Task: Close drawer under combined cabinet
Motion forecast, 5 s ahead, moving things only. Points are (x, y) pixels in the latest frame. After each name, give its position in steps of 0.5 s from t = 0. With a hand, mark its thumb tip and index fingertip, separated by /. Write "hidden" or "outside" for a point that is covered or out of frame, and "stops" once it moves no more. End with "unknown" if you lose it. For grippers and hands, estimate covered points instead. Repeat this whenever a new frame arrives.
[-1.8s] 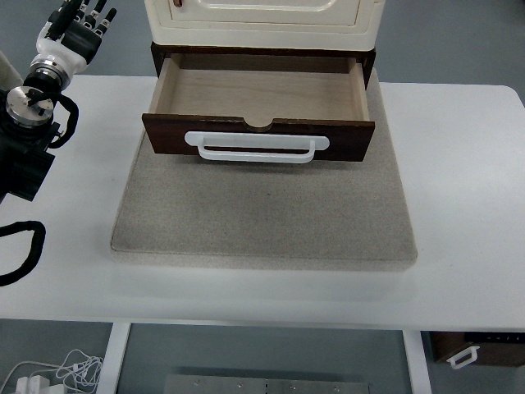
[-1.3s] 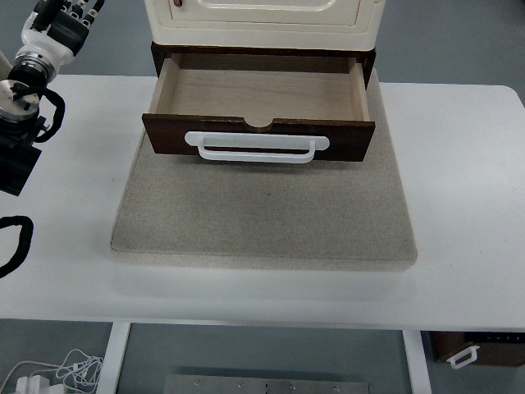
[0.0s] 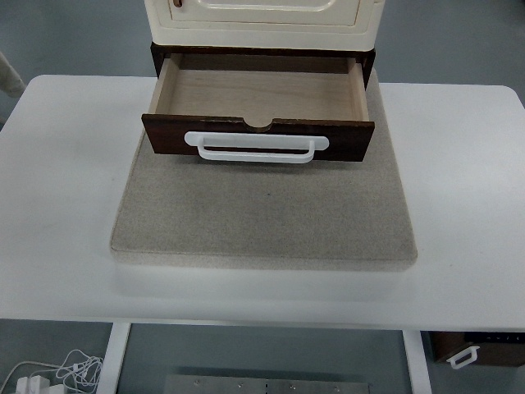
black and white five-fingered robot hand: outside outside (279, 21)/(357, 1) (266, 173)/(346, 86) (249, 223)/(320, 158) (240, 230)/(306, 172) (238, 234)/(300, 180) (236, 239)/(293, 188) (241, 239)/(298, 190) (246, 225)/(299, 175) (240, 208)/(288, 160)

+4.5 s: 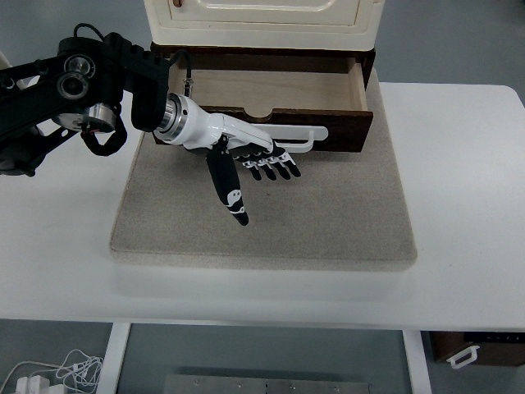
dark wooden drawer with white handle: (259, 103) (257, 98) (257, 93) (257, 89) (258, 85) (259, 82) (259, 80) stops
black and white five-fingered robot hand: (246, 224)/(299, 175) (239, 207)/(288, 160) (237, 190)/(281, 140) (238, 178)/(278, 128) (239, 165)/(275, 115) (240, 155)/(272, 104) (240, 148)/(271, 98) (240, 144)/(270, 94) (244, 138)/(271, 87) (244, 135)/(269, 84) (252, 128)/(282, 73)

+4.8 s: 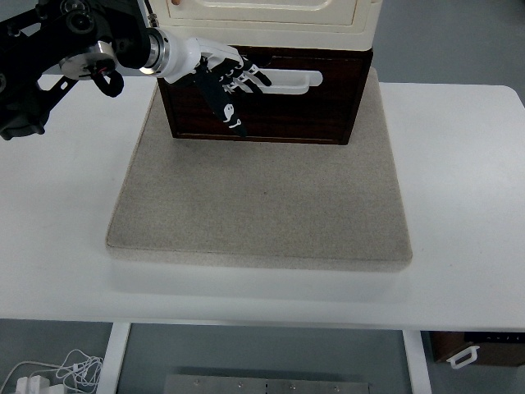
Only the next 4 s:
black and white five-fingered robot hand: (244, 135)/(270, 85) (261, 119)/(296, 58) outside outside outside outside outside (63, 0)/(70, 0) (74, 0)/(80, 0)

